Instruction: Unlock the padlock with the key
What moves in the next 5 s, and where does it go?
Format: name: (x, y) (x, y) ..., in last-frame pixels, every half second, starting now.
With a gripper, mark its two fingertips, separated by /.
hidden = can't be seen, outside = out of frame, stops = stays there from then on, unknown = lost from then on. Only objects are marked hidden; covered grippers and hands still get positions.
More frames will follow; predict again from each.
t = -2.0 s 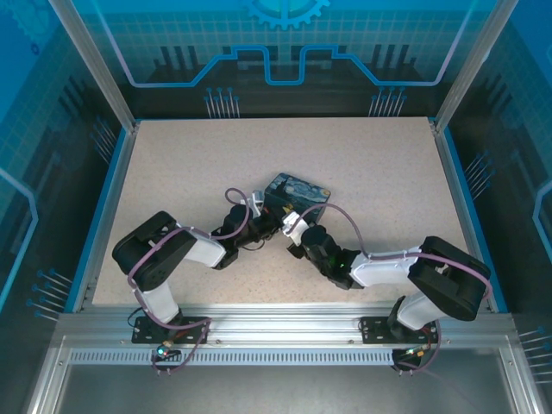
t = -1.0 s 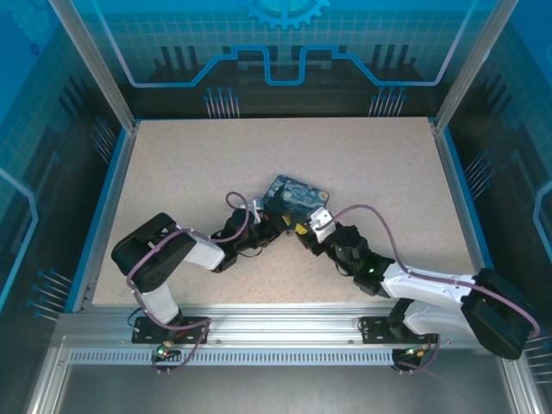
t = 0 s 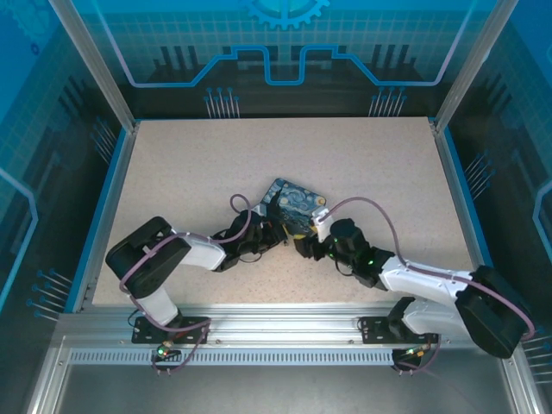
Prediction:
Starry Night tin box: (292, 208) (290, 210) (289, 210) (289, 210) (289, 209) (291, 207) (295, 204) (298, 204) (291, 204) (282, 205) (279, 205)
small blue padlock: (285, 235) hidden hidden hidden hidden hidden (294, 231) stops
small metal key: (285, 242) hidden hidden hidden hidden hidden (299, 239) (302, 237) (302, 238) (302, 238) (296, 238)
robot's left gripper: (285, 233)/(285, 233) (279, 234)/(280, 233) (277, 233)/(278, 233) (277, 233)/(278, 232) (276, 234)/(281, 230) (268, 228)/(277, 220) (245, 205)/(263, 196) (258, 206)/(276, 201) (255, 213)/(270, 208) (251, 222)/(265, 217) (250, 223)/(265, 217)
robot's right gripper: (296, 236)/(311, 226) (278, 258)/(289, 242) (277, 250)/(285, 240) (280, 244)/(282, 241) (282, 242)/(282, 242) (290, 243)/(290, 243) (297, 240)/(297, 240) (301, 239)/(302, 239) (304, 240)/(304, 240) (303, 241)/(303, 241) (302, 236)/(306, 237)

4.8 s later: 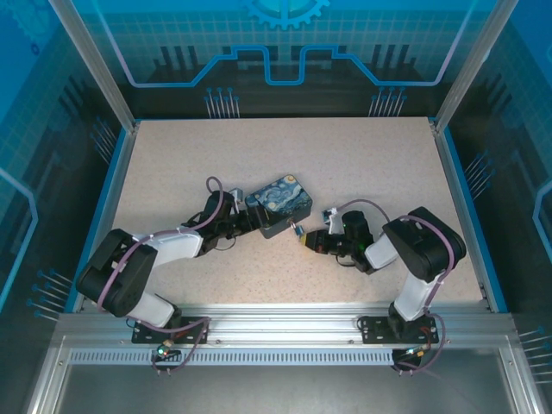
small metal key: (303, 237) (286, 239) (286, 239) (286, 239) (286, 239) (285, 239) (285, 240) (285, 241) (289, 237) (295, 235) (302, 232)
robot's right gripper: (303, 240)/(303, 240) (311, 232)/(319, 235) (300, 225)/(315, 225) (286, 225)/(299, 226) (282, 226)/(290, 226) (285, 228)/(291, 228) (287, 228)/(291, 228) (290, 229)/(290, 229) (296, 226)/(296, 226) (300, 223)/(300, 223) (310, 222)/(310, 222)

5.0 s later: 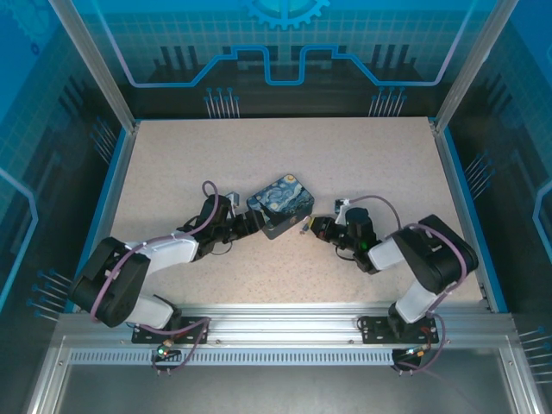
small blue padlock: (306, 226) (308, 236) (309, 248) (296, 253) (292, 255) stops
small metal key: (302, 232) (307, 244) (310, 259) (299, 262) stops
robot's left gripper: (246, 227)/(262, 220) (239, 216)/(255, 208) (233, 203)/(248, 195) (215, 198)/(233, 193) (209, 203)/(227, 199) (199, 201)/(219, 198) (176, 212)/(205, 206) (164, 208)/(195, 201) (167, 207)/(198, 202) (172, 196)/(202, 195) (183, 195)/(212, 196)
robot's right gripper: (310, 222)/(310, 222) (318, 219)/(318, 219) (311, 245)/(311, 244) (298, 251)/(298, 251) (288, 249)/(294, 247) (308, 216)/(320, 214) (349, 211)/(379, 209) (371, 213)/(404, 214) (376, 209)/(406, 212) (365, 202)/(395, 202) (359, 188)/(389, 186)

